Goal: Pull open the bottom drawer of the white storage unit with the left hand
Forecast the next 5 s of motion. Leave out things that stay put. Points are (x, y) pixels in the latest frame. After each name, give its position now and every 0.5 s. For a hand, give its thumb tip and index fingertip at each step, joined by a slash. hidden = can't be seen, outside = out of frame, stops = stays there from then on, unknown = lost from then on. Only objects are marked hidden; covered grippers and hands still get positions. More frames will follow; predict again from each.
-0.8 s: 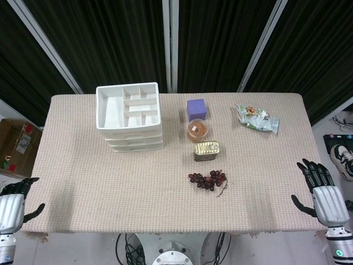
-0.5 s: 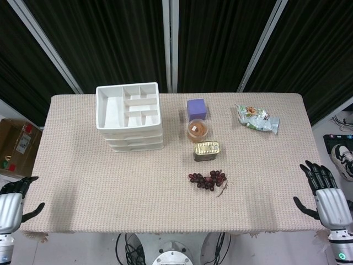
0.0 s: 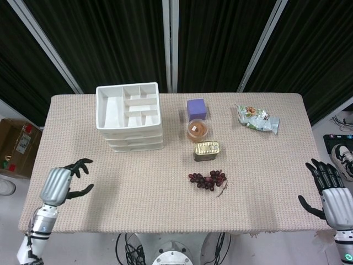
clear plastic drawer: (137, 142) (137, 142) (137, 142) (137, 142) (137, 142) (137, 142) (137, 145) (138, 150) stops
left robot hand: (93, 185)/(92, 161) (135, 178)/(137, 158) (145, 172)/(144, 156) (145, 159)/(142, 149) (143, 155)/(145, 148) (143, 153)/(145, 147) (141, 156)/(145, 152) (141, 163)/(146, 158) (140, 172)/(142, 160) (128, 180)/(130, 162) (131, 175)/(135, 156)

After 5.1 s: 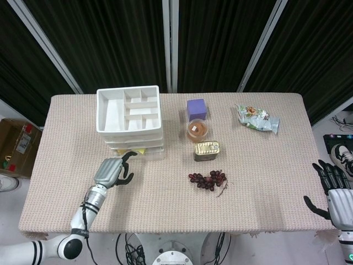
clear plastic drawer: (138, 151) (138, 151) (138, 159) (138, 164) stops
yellow wrapped candy: (139, 150) (139, 150) (140, 160) (141, 166) (141, 166) (141, 166) (141, 166) (141, 166) (141, 167) (138, 164) (144, 188)
yellow cube: (121, 150) (121, 150) (121, 160) (121, 166) (121, 166) hidden hidden hidden hidden hidden (121, 166)
left robot hand: (133, 174)/(137, 154) (132, 172)/(136, 154) (133, 181)/(138, 167) (132, 188)/(139, 172) (134, 179)/(142, 163) (137, 169)/(144, 156) (139, 170)/(146, 157) (139, 169)/(146, 159) (139, 169)/(146, 160) (136, 165)/(141, 158) (142, 189)/(149, 179)
right robot hand: (305, 197)/(313, 163) (306, 198)/(314, 165) (307, 198)/(316, 165) (308, 198)/(316, 165) (309, 199)/(318, 166) (309, 200)/(319, 167) (309, 200)/(319, 167) (310, 200)/(319, 167) (310, 199)/(319, 167) (309, 198)/(318, 166) (307, 199)/(316, 166)

